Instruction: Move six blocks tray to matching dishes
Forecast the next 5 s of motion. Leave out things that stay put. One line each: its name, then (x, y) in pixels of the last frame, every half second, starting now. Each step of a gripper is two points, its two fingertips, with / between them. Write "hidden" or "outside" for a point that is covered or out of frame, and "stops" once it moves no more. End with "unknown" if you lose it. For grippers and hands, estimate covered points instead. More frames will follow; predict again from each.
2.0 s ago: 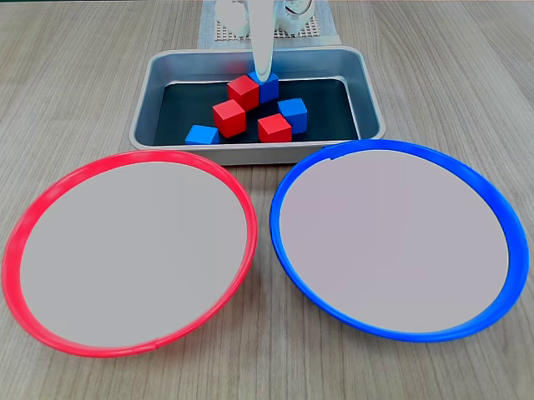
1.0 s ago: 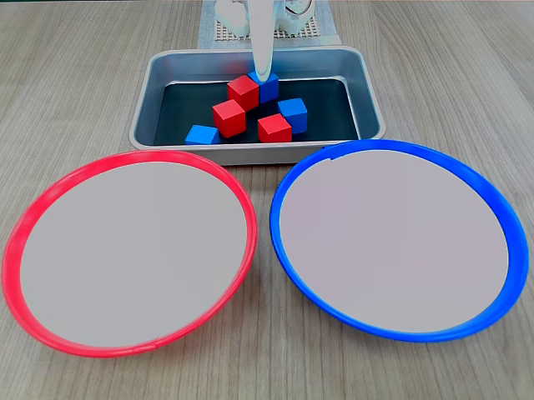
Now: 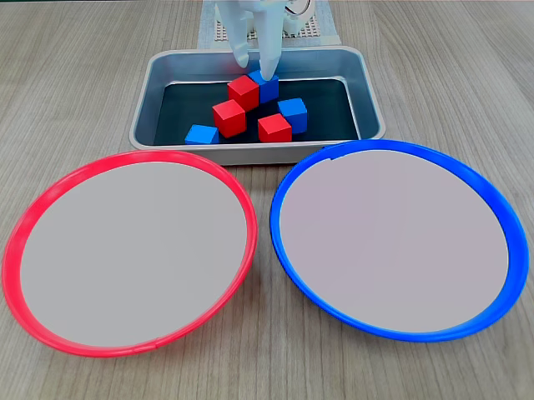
blue cube: (264, 86) (255, 79) (332, 161) (409, 244) (421, 261) (421, 262) (421, 262) (421, 264) (423, 275) stops
blue cube: (293, 116) (293, 116) (293, 116) (293, 116) (293, 116) (297, 100) (318, 99) (385, 173) (376, 252) stops
red cube: (275, 131) (275, 131) (275, 131) (275, 131) (275, 131) (275, 131) (275, 131) (275, 131) (274, 129) (273, 121) (272, 112)
white robot gripper: (243, 67)/(267, 80) (242, 73)/(266, 89) (289, 114)/(318, 126) (335, 155)/(370, 162) (287, 94)/(314, 111) (278, 77)/(302, 95) (301, 91)/(325, 107) (360, 144)/(388, 155) (330, 124)/(344, 130) (296, 113)/(314, 129) (262, 102)/(285, 127)

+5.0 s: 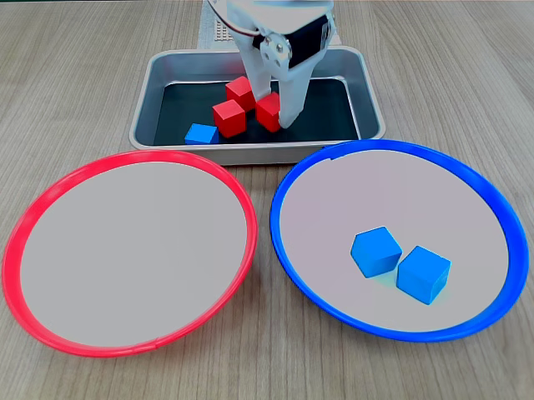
red cube: (272, 112) (178, 177) (146, 243) (149, 270) (149, 270) (149, 272) (149, 285) (149, 290) (149, 290) (143, 293) (134, 298)
red cube: (242, 94) (242, 94) (242, 94) (242, 94) (241, 88) (222, 89) (158, 207) (132, 254) stops
red cube: (229, 118) (229, 118) (229, 118) (229, 118) (229, 118) (229, 118) (229, 118) (227, 113) (224, 104) (205, 162) (175, 266)
white robot gripper: (262, 102)/(285, 127) (177, 175)/(184, 197) (158, 137)/(163, 149) (197, 55)/(215, 65) (228, 78)/(261, 100) (216, 62)/(242, 82) (170, 115)/(188, 127) (169, 123)/(187, 135) (199, 101)/(222, 118) (192, 122)/(219, 138) (163, 173)/(191, 183)

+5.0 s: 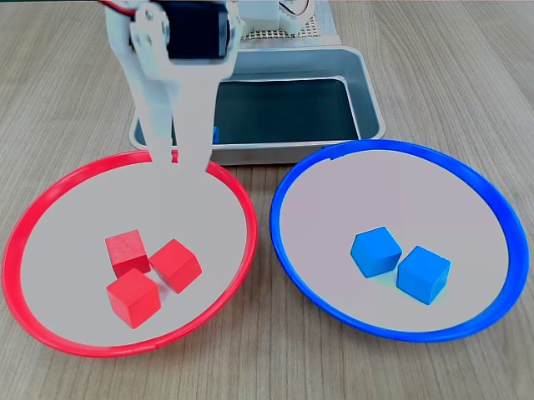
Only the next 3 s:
blue cube: (202, 140) (202, 140) (200, 136) (285, 93) (360, 166) (355, 244) (352, 259)
white robot gripper: (163, 173)/(191, 183) (169, 103)/(225, 115) (181, 128)/(220, 136) (268, 92)/(304, 105) (345, 159)/(374, 176) (302, 87)/(311, 93) (270, 73)/(272, 77)

